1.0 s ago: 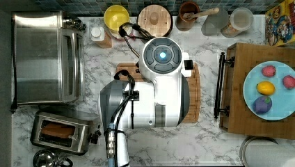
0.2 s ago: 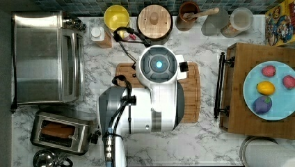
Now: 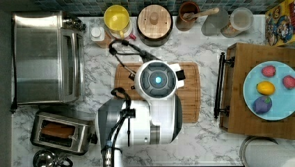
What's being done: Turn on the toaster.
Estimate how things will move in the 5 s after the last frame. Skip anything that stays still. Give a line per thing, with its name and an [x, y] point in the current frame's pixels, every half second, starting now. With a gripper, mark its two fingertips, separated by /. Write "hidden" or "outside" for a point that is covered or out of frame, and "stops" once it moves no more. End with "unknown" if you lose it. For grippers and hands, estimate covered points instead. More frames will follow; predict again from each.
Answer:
gripper: [149, 85]/[145, 83] [134, 103]/[130, 101] [119, 115]/[114, 114] [108, 134]/[104, 134] [101, 142]/[96, 142] [98, 134]/[93, 134] [97, 139]/[92, 139] [97, 140]/[92, 140] [100, 137]/[96, 136] [102, 136]/[99, 135] [102, 134]/[99, 134]

